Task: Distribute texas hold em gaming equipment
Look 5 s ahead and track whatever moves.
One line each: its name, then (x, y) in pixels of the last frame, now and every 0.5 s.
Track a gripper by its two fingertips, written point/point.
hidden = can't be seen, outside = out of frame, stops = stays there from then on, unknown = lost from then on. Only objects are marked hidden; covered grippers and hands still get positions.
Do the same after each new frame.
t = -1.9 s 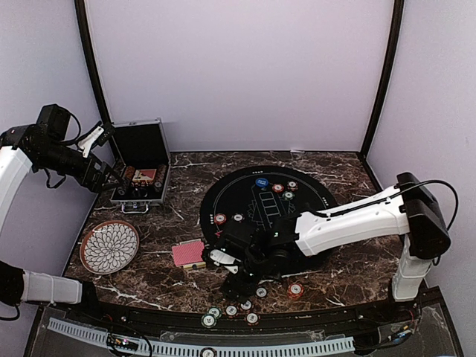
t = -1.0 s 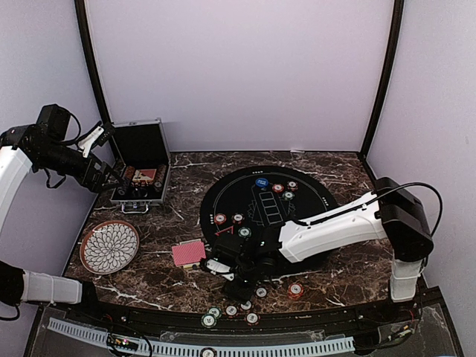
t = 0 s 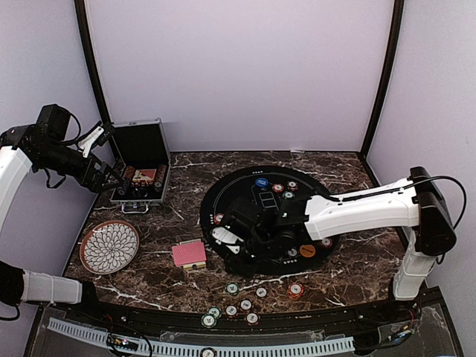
left gripper: (114, 129)/(123, 183) (120, 135)/(128, 189) (142, 156)/(142, 209) (165, 178)/(157, 230) (185, 197)/(171, 248) (188, 201)/(175, 249) (196, 210)/(179, 256) (202, 219)/(183, 262) (204, 227)/(183, 264) (206, 232)/(183, 265) (207, 235)/(183, 266)
right gripper: (233, 271)/(245, 274) (285, 240)/(296, 240) (315, 227)/(325, 227) (317, 218)/(328, 218) (310, 208)/(323, 208) (307, 224)/(318, 223) (303, 214)/(318, 214) (297, 207)/(314, 208) (286, 208)/(301, 209) (280, 208)/(290, 211) (280, 208)/(290, 212)

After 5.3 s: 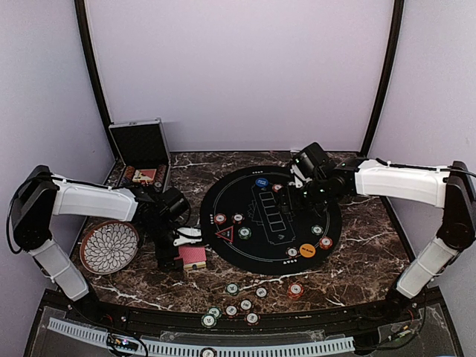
deck of red-backed cards: (189, 253) (190, 254) (192, 254) (192, 254) (193, 253) (192, 253) (192, 253) (196, 245) (202, 232) (204, 227) (205, 225)
red-backed playing card: (189, 252) (190, 253) (192, 254) (192, 253) (193, 252) (192, 253) (192, 252) (196, 244) (202, 231) (204, 226) (205, 224)
left gripper: (207, 236)/(184, 266) (208, 237)/(184, 266) (208, 237)/(184, 266) (208, 237)/(184, 265) (208, 237)/(185, 265) (208, 238)/(184, 265) (207, 235)/(185, 263) (211, 224)/(189, 256) (214, 210)/(195, 244) (216, 204)/(197, 239) (218, 203)/(198, 237)
right gripper: (280, 208)/(290, 213) (281, 209)/(291, 214) (281, 209)/(290, 215) (271, 210)/(280, 216) (250, 221)/(259, 228) (229, 227)/(241, 236) (223, 229)/(237, 237) (216, 227)/(230, 235) (211, 219)/(224, 234) (207, 219)/(223, 232) (205, 221)/(221, 231)

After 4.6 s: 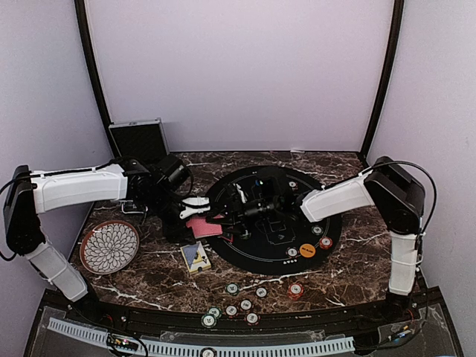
left gripper: (216, 204)/(197, 238) (218, 202)/(198, 237) (225, 191)/(201, 230) (228, 194)/(203, 231) (230, 195)/(204, 231) (231, 194)/(205, 230) (233, 198)/(205, 231) stops

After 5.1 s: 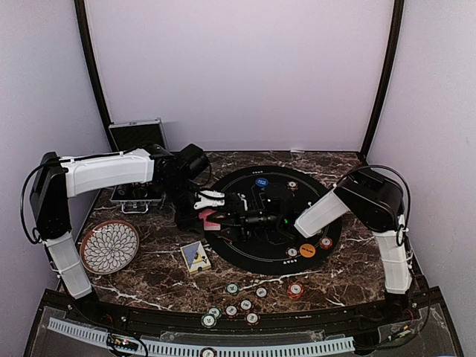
deck of red-backed cards: (207, 220) (207, 221) (206, 221) (206, 220) (207, 217) (207, 218) (207, 217) (207, 217) (206, 216) (202, 215) (198, 212)
red-backed playing card: (208, 219) (208, 219) (208, 220) (208, 219) (209, 216) (210, 216) (213, 216) (213, 216) (212, 215) (226, 202) (232, 189)
left gripper: (231, 199)/(204, 231) (230, 200)/(203, 231) (229, 201)/(202, 231) (229, 199)/(203, 230) (230, 195)/(204, 226) (230, 196)/(204, 226) (230, 196)/(203, 226) (229, 196)/(203, 226) (228, 195)/(202, 225) (224, 194)/(198, 224) (220, 190)/(195, 222)
right gripper: (206, 218)/(216, 229) (206, 217)/(217, 229) (205, 217)/(218, 228) (208, 215)/(219, 225) (206, 213)/(220, 224) (205, 214)/(220, 223) (213, 214)/(223, 221) (218, 212)/(224, 217) (219, 215)/(224, 218) (233, 202)/(237, 204) (238, 189)/(241, 191)

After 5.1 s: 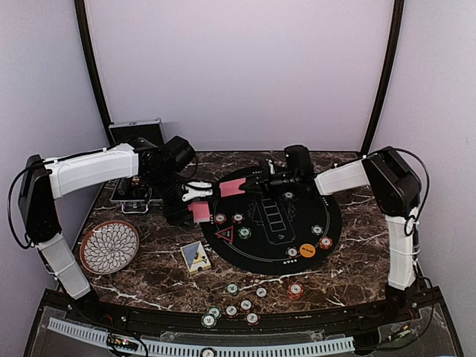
red-backed playing card: (233, 187) (225, 191) (219, 199) stops
red-backed playing card: (198, 210) (198, 210) (198, 210) (198, 210) (199, 208) (201, 206) (202, 205) (202, 205) (202, 205) (205, 206) (210, 207)
right gripper: (239, 187)/(242, 189) (226, 192)/(230, 193) (223, 196)/(229, 200) (232, 191)/(241, 201) (229, 192)/(239, 205) (213, 198)/(223, 214) (208, 199)/(217, 216) (199, 199)/(214, 215) (197, 203)/(211, 213) (197, 204)/(211, 212) (204, 206)/(212, 210)

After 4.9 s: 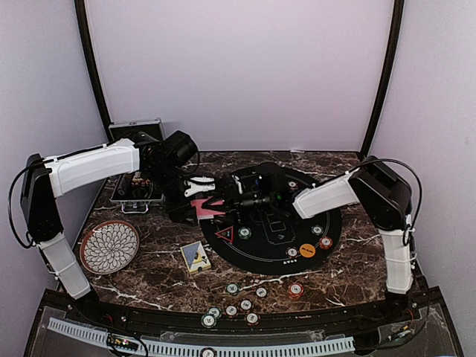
red-backed playing card: (208, 207) (215, 207) (228, 203) (258, 174) (273, 169) (272, 174) (269, 178) (269, 178) (269, 178) (269, 178) hidden
right gripper: (202, 206)/(211, 210) (209, 207)/(216, 209) (222, 201)/(227, 204) (254, 172)/(258, 175) (270, 167)/(274, 169) (273, 168)/(282, 171) (282, 167)/(290, 172) (267, 162)/(278, 171) (234, 183)/(246, 196) (213, 194)/(225, 210) (200, 197)/(216, 215)

